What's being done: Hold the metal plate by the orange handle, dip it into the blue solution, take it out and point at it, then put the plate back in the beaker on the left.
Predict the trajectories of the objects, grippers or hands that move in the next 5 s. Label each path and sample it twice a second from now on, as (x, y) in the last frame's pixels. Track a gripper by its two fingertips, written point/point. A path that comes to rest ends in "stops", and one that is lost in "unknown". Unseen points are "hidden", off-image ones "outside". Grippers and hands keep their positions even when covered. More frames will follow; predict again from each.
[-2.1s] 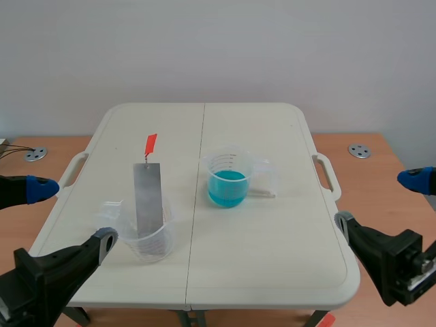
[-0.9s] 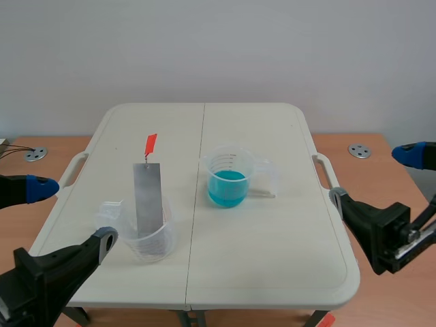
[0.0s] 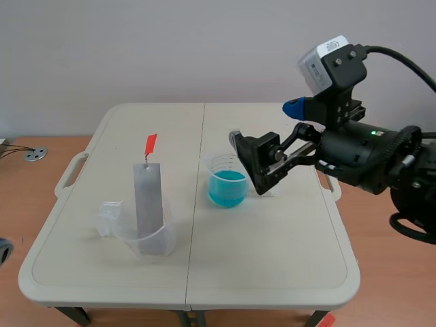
metal plate with orange handle: (149, 203) (149, 203) (149, 203) (149, 203) (149, 203) (149, 203) (149, 203) (148, 203) (146, 203) (145, 204) (140, 196)
robot's left gripper: (13, 242)/(13, 242) outside outside outside outside outside stops
robot's right gripper: (242, 136)/(293, 111) (188, 134)/(232, 121) (157, 122)/(198, 124) (130, 133)/(171, 141) (136, 131)/(168, 139) (143, 133)/(162, 138) (138, 130)/(163, 137) (127, 138)/(154, 146) (139, 144)/(146, 146) (141, 145)/(142, 145) (137, 141)/(138, 141)

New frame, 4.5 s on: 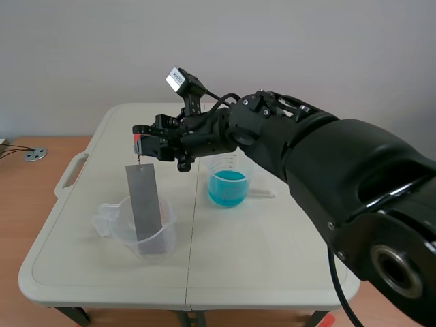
metal plate with orange handle: (145, 204) (140, 196) (135, 188) (132, 182) (129, 176) (128, 154) (138, 124) (181, 98) (206, 78) (216, 79) (226, 79)
robot's left gripper: outside outside outside outside outside outside outside outside (0, 212)/(0, 212) (72, 176)/(72, 176) (137, 154)/(137, 154)
robot's right gripper: (141, 145)/(142, 145) (137, 141)/(138, 141) (110, 140)/(111, 140) (110, 140)/(111, 140) (111, 131)/(112, 130) (99, 109)/(100, 108) (114, 55)/(116, 54) (176, 34)/(177, 33) outside outside (229, 12)/(230, 12)

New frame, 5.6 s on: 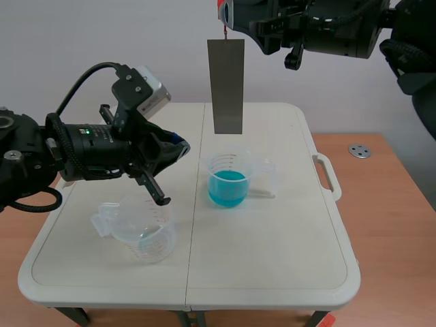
metal plate with orange handle: (227, 79) (227, 80) (225, 80) (225, 80) (225, 80) (225, 80) (227, 100) (228, 120) (226, 140) (230, 154) (231, 156)
robot's left gripper: (181, 148)/(181, 148) (200, 137)/(200, 137) (197, 134)/(197, 134) (187, 135)/(187, 135) (51, 144)/(51, 144) outside outside outside outside stops
robot's right gripper: (228, 12)/(230, 12) (228, 12)/(229, 12) (227, 13)/(228, 13) (227, 12)/(228, 12) (227, 12)/(228, 12) (227, 12)/(228, 12) (237, 42)/(238, 42) (238, 64)/(239, 65) (235, 91)/(236, 92) (239, 114)/(240, 114) (237, 114)/(238, 114)

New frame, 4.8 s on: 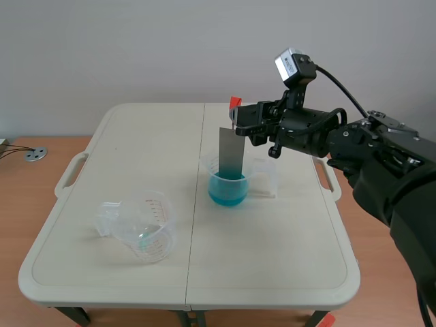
metal plate with orange handle: (231, 156) (231, 156) (231, 156) (232, 155) (233, 155) (233, 139) (239, 105) (242, 91) stops
robot's left gripper: outside outside outside outside outside outside outside outside (9, 172)/(9, 172) (112, 154)/(112, 154) (162, 141)/(162, 141)
robot's right gripper: (237, 113)/(238, 113) (237, 114)/(238, 114) (237, 114)/(238, 114) (237, 111)/(238, 111) (238, 110)/(239, 110) (236, 90)/(237, 90) (245, 47)/(246, 47) (249, 27)/(251, 27) stops

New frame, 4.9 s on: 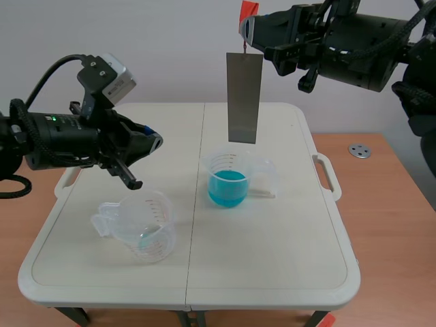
metal plate with orange handle: (244, 91) (243, 91) (243, 91) (243, 91) (242, 83) (233, 77) (196, 77) (151, 92) (119, 110) (102, 121) (102, 128)
robot's left gripper: (156, 142)/(156, 142) (184, 141)/(184, 141) (199, 144)/(199, 144) (192, 145)/(192, 145) (16, 143)/(16, 143) outside outside outside outside outside outside
robot's right gripper: (249, 27)/(250, 27) (249, 27)/(250, 27) (249, 27)/(250, 27) (249, 27)/(250, 27) (249, 23)/(250, 23) outside outside (140, 9)/(141, 9) (98, 31)/(99, 31) (73, 53)/(74, 53) (75, 49)/(77, 49)

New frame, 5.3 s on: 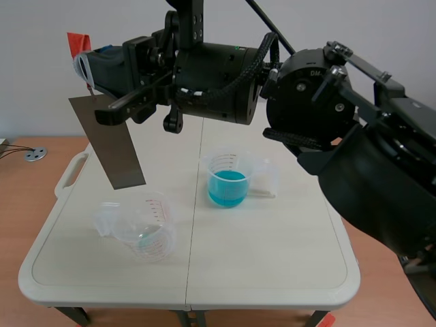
metal plate with orange handle: (109, 132) (116, 157) (126, 186) (132, 203) (138, 204) (135, 210) (140, 209) (149, 204) stops
robot's left gripper: outside outside outside outside outside outside outside outside outside outside outside/(17, 235)
robot's right gripper: (89, 64)/(91, 64) (101, 96)/(102, 96) (120, 131)/(121, 130) (129, 157)/(130, 156) (133, 154)/(134, 154) (131, 168)/(133, 168) (132, 155)/(147, 156) (133, 135)/(180, 138) (162, 144)/(210, 129) (231, 144)/(282, 114) (279, 179)/(334, 141)

